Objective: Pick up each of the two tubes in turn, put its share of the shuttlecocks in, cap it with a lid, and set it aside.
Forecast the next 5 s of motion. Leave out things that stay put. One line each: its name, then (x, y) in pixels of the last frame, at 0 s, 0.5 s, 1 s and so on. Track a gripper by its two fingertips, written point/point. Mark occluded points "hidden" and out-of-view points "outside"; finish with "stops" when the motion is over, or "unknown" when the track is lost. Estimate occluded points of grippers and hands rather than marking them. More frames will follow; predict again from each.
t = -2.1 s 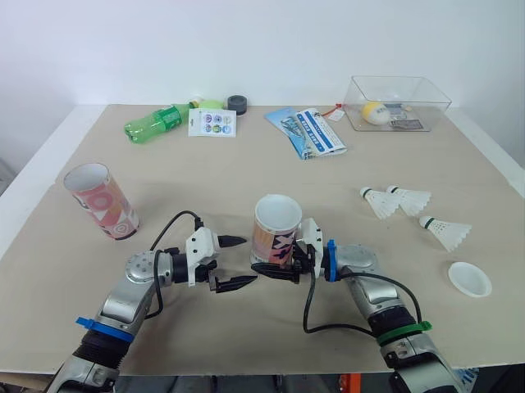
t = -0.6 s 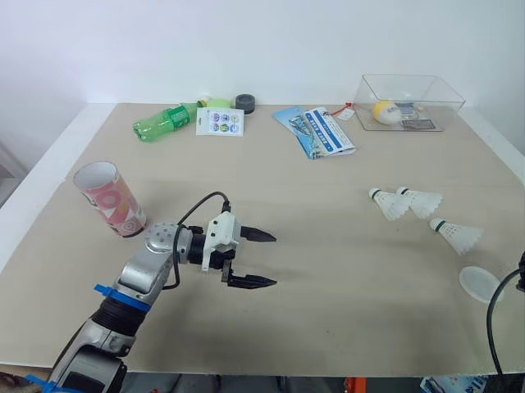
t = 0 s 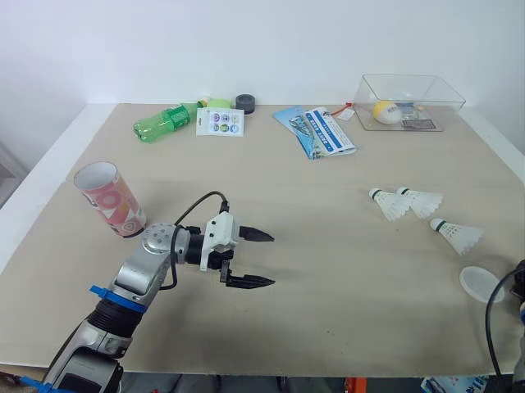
pink patterned tube: (111, 201) (111, 201) (111, 201) (111, 201) (108, 199) (110, 195) (111, 194) (112, 193) (113, 192) (115, 191) (125, 192)
left gripper: (274, 239)/(276, 282) (275, 240)/(276, 283) (278, 243)/(278, 286) (278, 242)/(277, 283) (261, 224)/(271, 262) (177, 213)/(211, 229) (140, 210)/(179, 219) (118, 209)/(157, 215) (111, 207)/(148, 210) (113, 205)/(149, 208) (124, 206)/(159, 213)
right gripper: outside outside outside (519, 277)/(468, 276) (374, 224)/(355, 252) (287, 213)/(288, 249) (270, 210)/(271, 247) (264, 207)/(263, 244) stops

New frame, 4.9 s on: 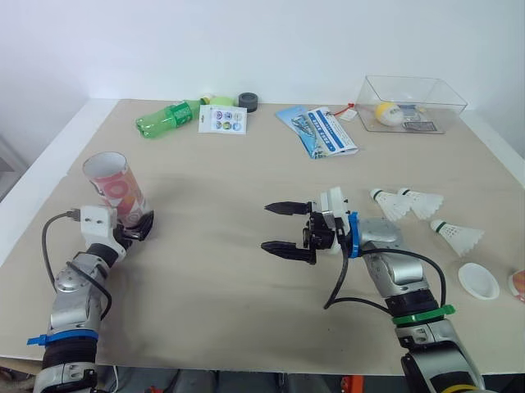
pink patterned tube: (116, 191) (160, 198) (203, 205) (237, 212) (259, 218) (273, 221) (285, 224) (286, 224) (286, 223) (286, 217) (285, 209)
white shuttlecock: (392, 204) (394, 204) (395, 204) (397, 205) (398, 205) (400, 206) (402, 205) (393, 201) (384, 198) (368, 186) (332, 178)
white shuttlecock: (459, 237) (461, 238) (463, 238) (465, 239) (466, 240) hidden (471, 242) (469, 241) (467, 240) hidden (466, 238)
white shuttlecock: (422, 202) (424, 203) (426, 204) (428, 204) stops
white round plastic lid: (479, 282) (481, 283) (483, 285) (485, 286) (486, 286) (488, 287) (491, 288) hidden hidden hidden (488, 286)
left gripper: (116, 205)/(153, 210) (155, 209)/(181, 222) (195, 214)/(210, 234) (225, 218)/(231, 244) (241, 223)/(244, 250) (253, 225)/(254, 254) (264, 228)/(265, 257) (265, 228)/(266, 256) (265, 227)/(266, 255) (266, 221)/(268, 250) (266, 215)/(269, 244)
right gripper: (264, 207)/(261, 246) (275, 206)/(270, 243) (287, 205)/(279, 241) (305, 206)/(293, 239) (334, 209)/(317, 238) (371, 209)/(348, 229) (405, 207)/(376, 217) (394, 203)/(373, 211) (382, 200)/(370, 205) (367, 190)/(359, 194) (338, 183)/(331, 192)

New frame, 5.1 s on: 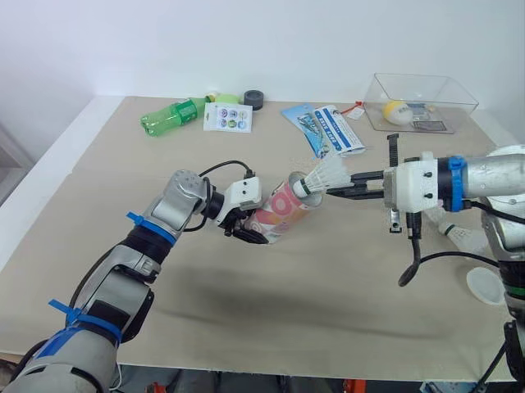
pink patterned tube: (285, 208) (288, 211) (291, 213) (294, 216) (299, 217) (296, 218) (294, 217) (295, 216) stops
white shuttlecock: (466, 238) (466, 238) (466, 238) (464, 237) (462, 235) (462, 234) (458, 231) (421, 200) (356, 168) (335, 186) hidden
left gripper: (266, 214)/(269, 242) (269, 216)/(272, 245) (272, 219)/(275, 248) (275, 222)/(278, 251) (278, 223)/(281, 252) (276, 223)/(278, 252) (275, 223)/(277, 252) (275, 222)/(278, 250) (276, 220)/(279, 248) stops
right gripper: (332, 182)/(326, 192) (388, 193)/(369, 204) (444, 204)/(413, 217) (482, 227)/(445, 235) (483, 243)/(449, 247) (461, 239)/(443, 240) (453, 235)/(443, 236) (421, 206)/(411, 210) (362, 176)/(352, 185) (339, 173)/(334, 201) (406, 153)/(384, 187)

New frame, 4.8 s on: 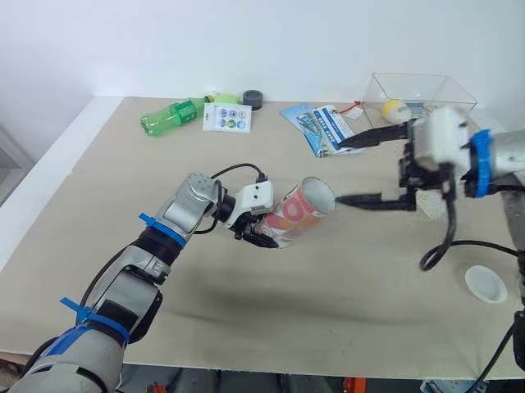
white shuttlecock: (431, 201) (430, 202) (425, 198) (422, 196) (416, 182) (381, 154) (325, 175) (305, 195) (305, 191) (306, 199) (308, 210)
white round plastic lid: (486, 284) (486, 284) (482, 278) (480, 278) stops
left gripper: (276, 219)/(280, 246) (276, 219)/(280, 246) (276, 218)/(279, 246) (275, 218)/(277, 246) (272, 217)/(275, 245) (270, 215)/(272, 244) (270, 215)/(273, 244) (272, 215)/(276, 243) (276, 213)/(282, 240) (287, 226)/(299, 251) (278, 229)/(285, 256)
right gripper: (338, 145)/(335, 199) (443, 177)/(410, 193) (436, 203)/(404, 207) (418, 197)/(397, 200) (411, 185)/(403, 188) (384, 162)/(375, 169) (334, 172)/(332, 190) (324, 168)/(325, 199) (341, 140)/(331, 180) (352, 115)/(336, 157) (329, 151)/(328, 181)

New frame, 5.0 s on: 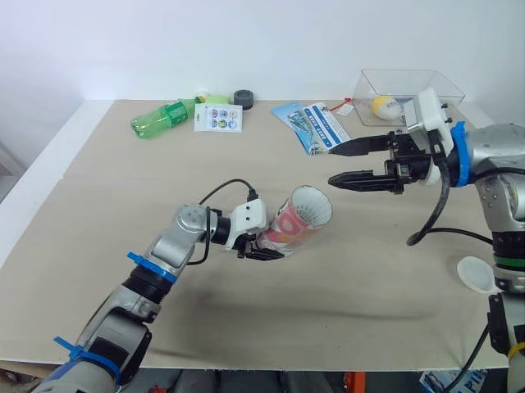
pink patterned tube: (296, 220) (290, 219) (291, 218) (292, 216) (291, 214) (293, 217) (292, 212) (285, 211) (283, 210) (289, 206) (287, 201)
white shuttlecock: (308, 210) (305, 205) (306, 204) (307, 203) (308, 201) (298, 202) (302, 202) (302, 202) hidden (307, 194) (299, 190)
left gripper: (278, 229)/(285, 256) (272, 225)/(274, 254) (272, 224)/(275, 252) (273, 222)/(276, 251) (273, 221)/(276, 250) (282, 227)/(292, 252) (277, 220)/(284, 246) (267, 216)/(270, 244) (265, 213)/(269, 241) (270, 211)/(273, 239) (272, 210)/(278, 236)
right gripper: (329, 151)/(328, 181) (303, 206)/(304, 211) (305, 202)/(306, 207) (307, 198)/(308, 202) (320, 187)/(321, 192) (354, 174)/(354, 178) (345, 170)/(345, 174) (314, 196)/(315, 200) (283, 208)/(285, 212) (294, 190)/(296, 195) (354, 165)/(354, 170)

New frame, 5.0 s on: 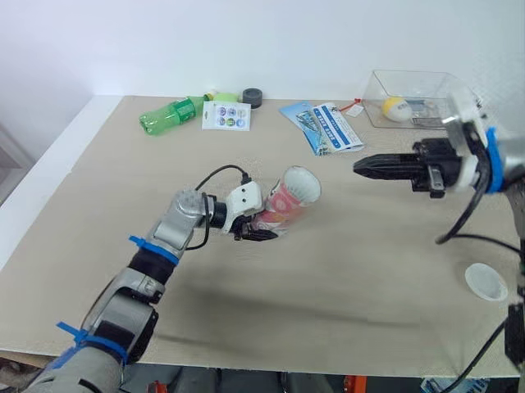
pink patterned tube: (287, 201) (298, 219) (308, 226) (309, 228) (310, 230) (310, 230) (313, 228) (321, 226) stops
white shuttlecock: (299, 190) (301, 206) (313, 217) (314, 218) (315, 219) (315, 219) (317, 216) (326, 212) (326, 212) hidden hidden
white round plastic lid: (486, 282) (483, 279) (487, 282) (484, 277) (486, 278) (471, 265) (423, 225) (359, 176) (331, 200) (325, 203) (326, 203)
left gripper: (272, 210)/(278, 236) (290, 229)/(301, 255) (296, 235)/(307, 260) (298, 237)/(309, 262) (301, 240)/(312, 265) (301, 240)/(312, 265) (303, 238)/(315, 264) stops
right gripper: (354, 165)/(354, 170) (375, 195)/(375, 198) (463, 253)/(449, 264) (480, 264)/(456, 282) (477, 274)/(453, 291) (461, 272)/(457, 276) (423, 233)/(420, 238) (364, 187)/(365, 195) (343, 210)/(345, 217) (336, 216)/(339, 222) (336, 214)/(339, 221)

